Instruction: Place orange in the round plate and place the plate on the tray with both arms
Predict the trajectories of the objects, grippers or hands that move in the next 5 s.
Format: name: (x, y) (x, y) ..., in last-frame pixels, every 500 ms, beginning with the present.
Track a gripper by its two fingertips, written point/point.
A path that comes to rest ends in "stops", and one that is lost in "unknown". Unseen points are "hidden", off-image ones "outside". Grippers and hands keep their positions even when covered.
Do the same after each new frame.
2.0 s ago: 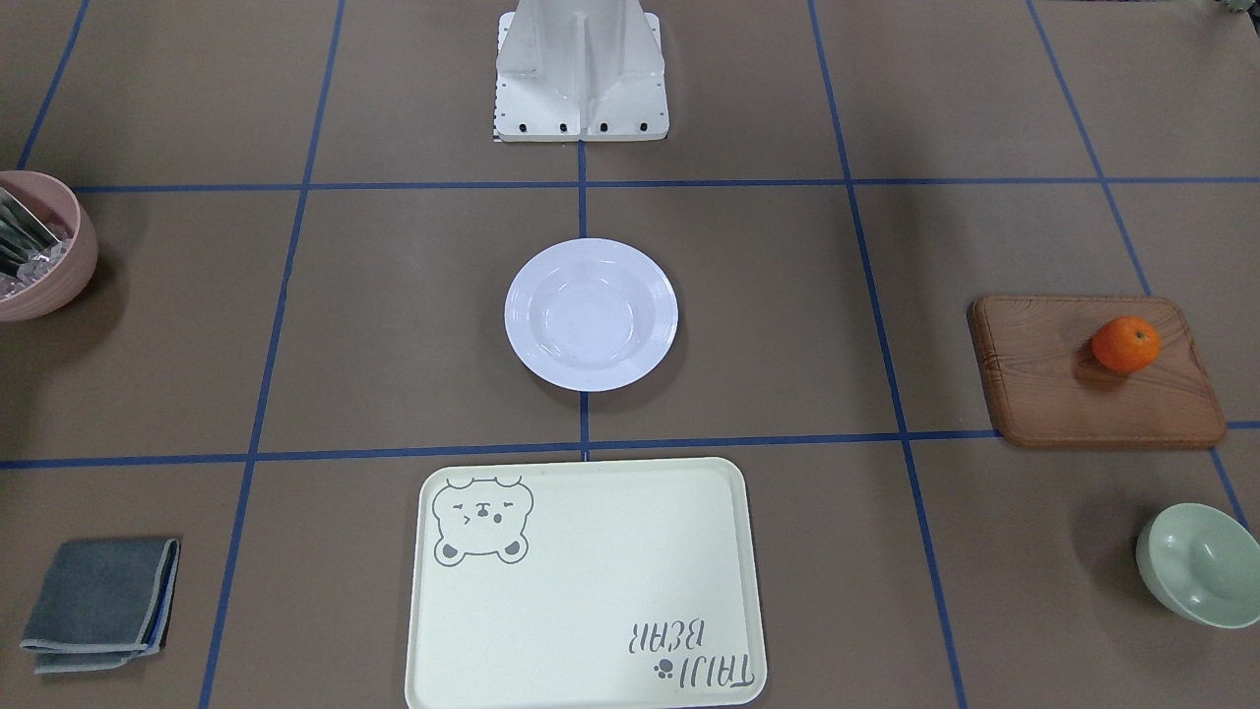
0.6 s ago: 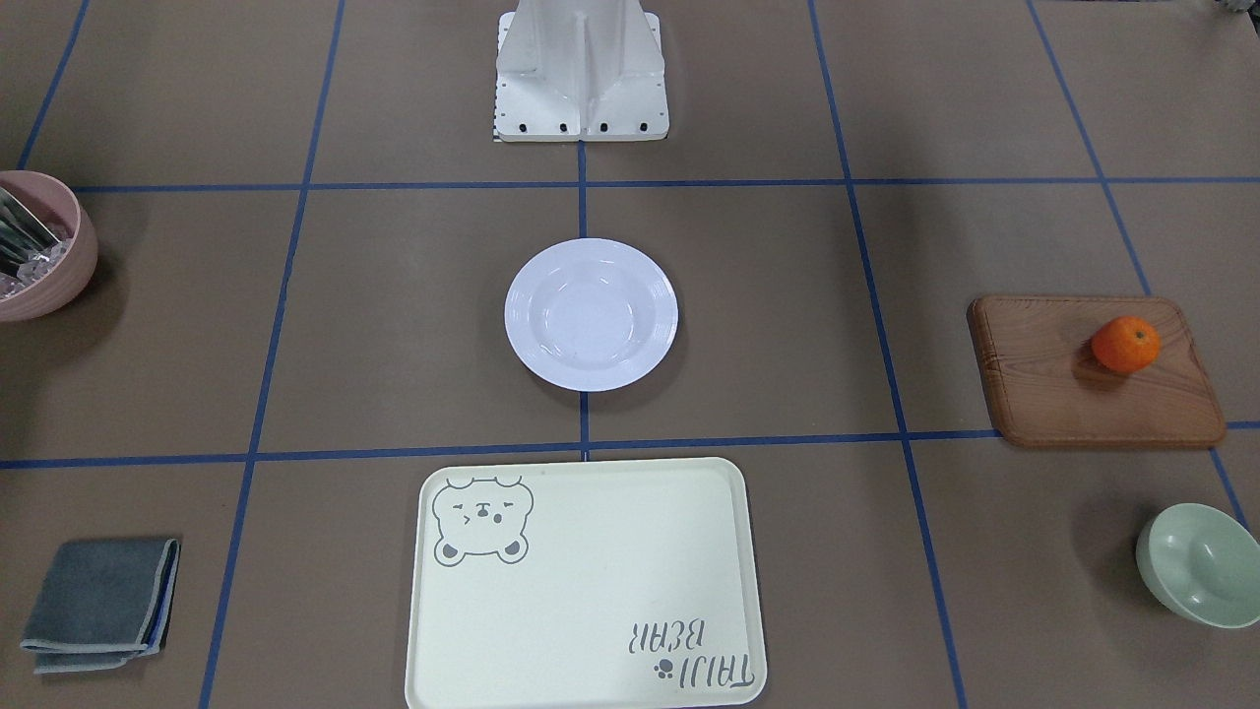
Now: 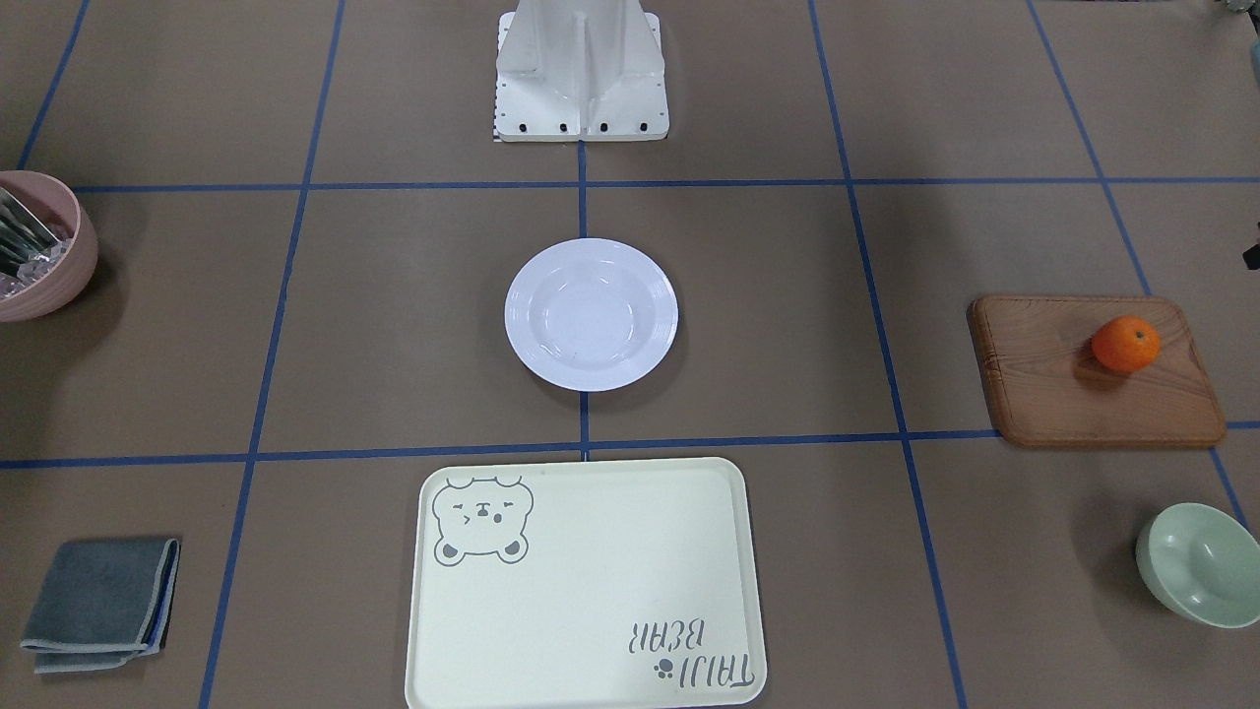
orange: (1126, 345) (1125, 345) (1125, 346) (1121, 347) (1097, 348) (1074, 350) (979, 335) (731, 289) (636, 302) (601, 304) (591, 302)
robot's left gripper: outside/(1250, 264) (1242, 311)/(1174, 309) (1199, 342)/(1133, 340) (1169, 345)/(1105, 343) (1149, 343)/(1087, 340) (1127, 344)/(1077, 341) (1007, 334)/(952, 339) (740, 271)/(687, 283) (635, 291)/(585, 305) (621, 292)/(573, 305) (616, 292)/(560, 305)
robot's right gripper: outside outside outside outside outside outside outside (107, 344)/(37, 358) (206, 354)/(138, 366) (283, 348)/(219, 360) (316, 343)/(252, 356)

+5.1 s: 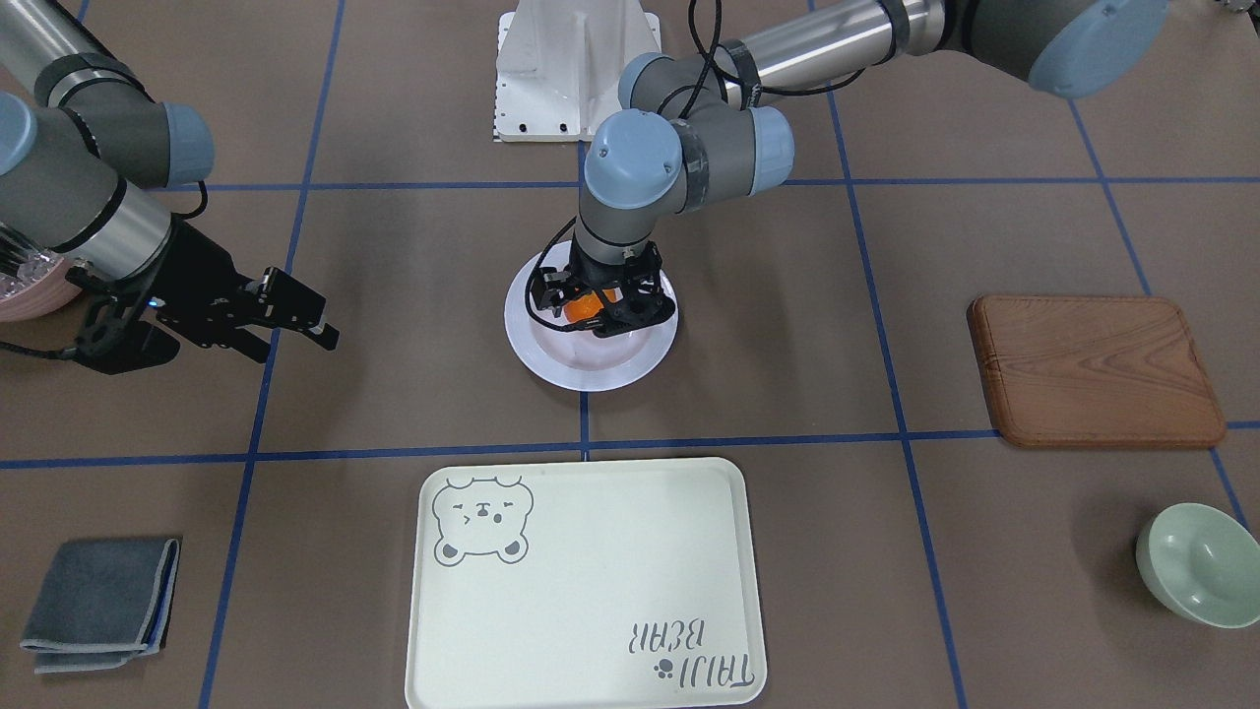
orange: (589, 301) (589, 301) (589, 301) (589, 301) (589, 301) (589, 301) (600, 303) (623, 309) (653, 341) (643, 397) (632, 457)
white round plate: (591, 313) (591, 313) (591, 313) (591, 313) (591, 313) (591, 313) (602, 315) (621, 318) (631, 335) (616, 383) (602, 437)
robot's left gripper: (621, 295)/(561, 310) (710, 338)/(641, 360) (838, 367)/(766, 386) (898, 376)/(827, 389) (927, 381)/(854, 393) (930, 380)/(857, 394) (929, 379)/(855, 393) (929, 378)/(855, 392) (967, 375)/(890, 390) (1067, 366)/(984, 378) (1163, 361)/(1074, 369)
robot's right gripper: (332, 341)/(269, 354) (441, 323)/(385, 336) (479, 319)/(433, 332) (518, 303)/(479, 318) (543, 293)/(505, 308) (556, 295)/(517, 311) (566, 292)/(528, 308) (573, 300)/(552, 308) (581, 308)/(579, 309) (570, 332)/(568, 332) (529, 417)/(528, 417)

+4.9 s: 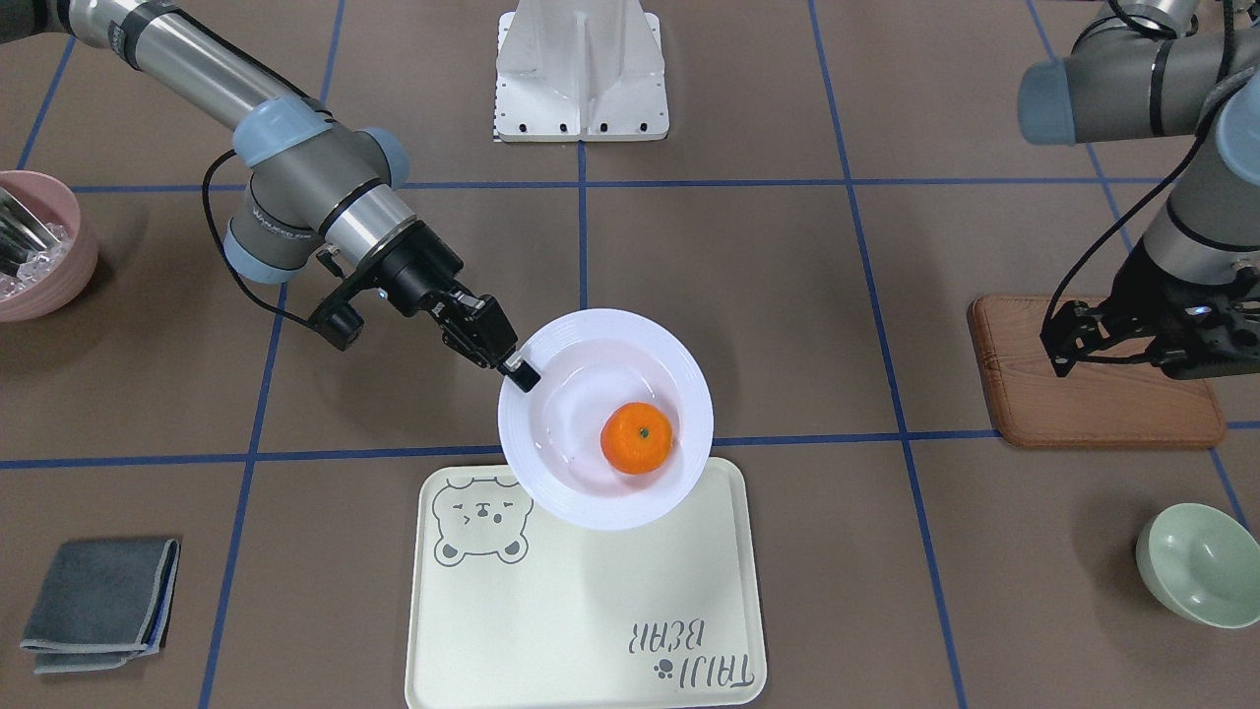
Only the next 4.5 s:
orange: (636, 437) (624, 507) (612, 577) (602, 596) stops
white round plate: (604, 418) (596, 486) (587, 554) (579, 575) stops
robot's left gripper: (1147, 361)/(1059, 369) (1175, 362)/(1085, 370) (1180, 363)/(1090, 371) (1184, 363)/(1094, 372) (1195, 360)/(1105, 370) (1225, 352)/(1133, 359) outside/(1237, 305) outside outside outside
robot's right gripper: (534, 386)/(533, 387) (527, 486)/(525, 486) (526, 526)/(525, 525) (496, 542)/(482, 534) (336, 530)/(275, 515) (27, 435)/outside outside outside outside outside

